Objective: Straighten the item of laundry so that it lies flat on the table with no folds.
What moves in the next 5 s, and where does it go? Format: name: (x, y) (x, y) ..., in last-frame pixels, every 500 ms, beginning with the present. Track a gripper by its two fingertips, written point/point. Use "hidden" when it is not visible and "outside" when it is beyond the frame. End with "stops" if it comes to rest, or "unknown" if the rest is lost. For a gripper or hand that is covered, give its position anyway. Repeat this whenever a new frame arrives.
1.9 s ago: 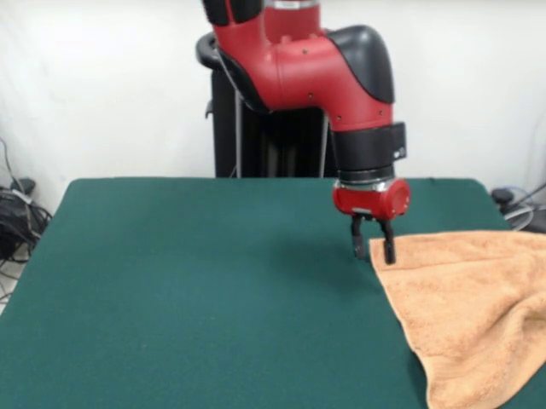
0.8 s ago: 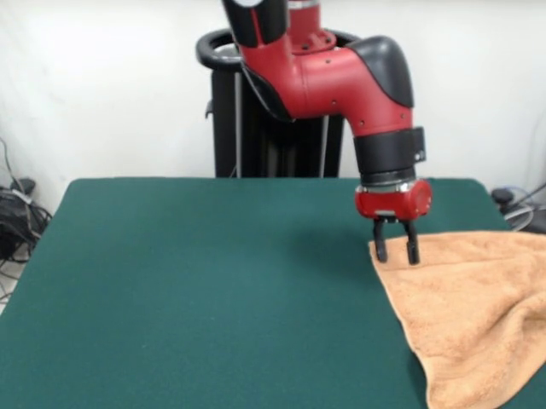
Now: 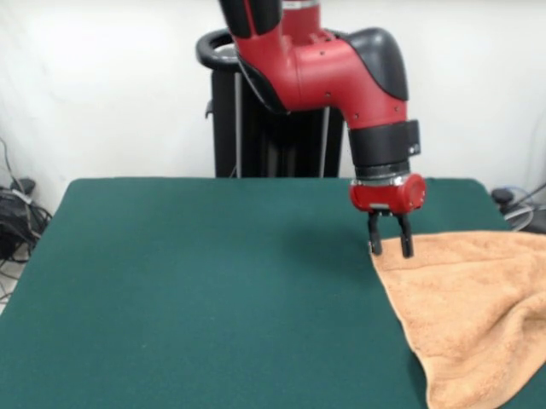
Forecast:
gripper: (406, 254)/(383, 251) (409, 257)/(386, 254) (386, 238)/(365, 236) (397, 225)/(375, 222) (407, 222)/(385, 219) (391, 220)/(370, 218) (368, 222)/(348, 220) (380, 224)/(359, 221) (402, 222)/(380, 220) (404, 223)/(382, 220) (387, 239)/(366, 236)

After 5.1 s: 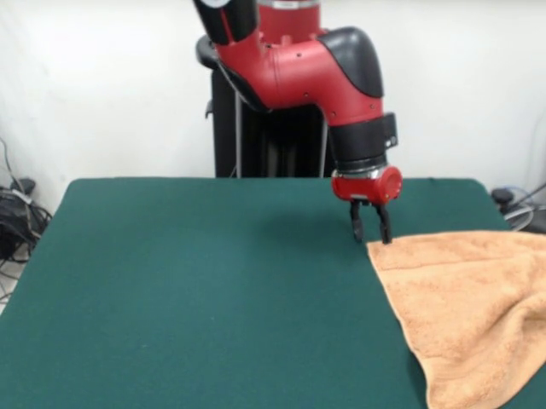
orange towel: (476, 307) (476, 307) (476, 307) (476, 307) (476, 307) (475, 307) (474, 307) (470, 305) (458, 296) (443, 283) (431, 272)
gripper: (387, 239)/(366, 236) (384, 247)/(363, 244) (384, 248)/(363, 245) (384, 248)/(363, 245) (385, 247)/(363, 245) (374, 247)/(367, 247) (370, 248)/(370, 248) (367, 245)/(367, 245) (354, 233)/(354, 233) (332, 218)/(332, 218) (319, 208)/(319, 208)

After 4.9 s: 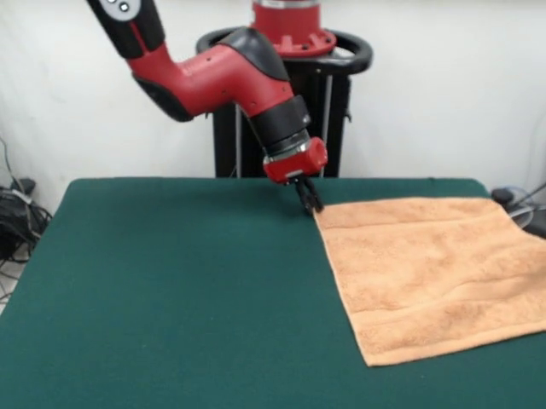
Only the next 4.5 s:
orange towel: (433, 273) (424, 266) (412, 256) (404, 250) stops
gripper: (318, 208)/(318, 208) (308, 204)/(308, 204) (292, 196)/(292, 196) (285, 190)/(285, 190) (285, 189)/(285, 189) (305, 181)/(285, 190) (301, 181)/(280, 189) (277, 182)/(255, 188) (267, 170)/(244, 175) (279, 162)/(255, 166)

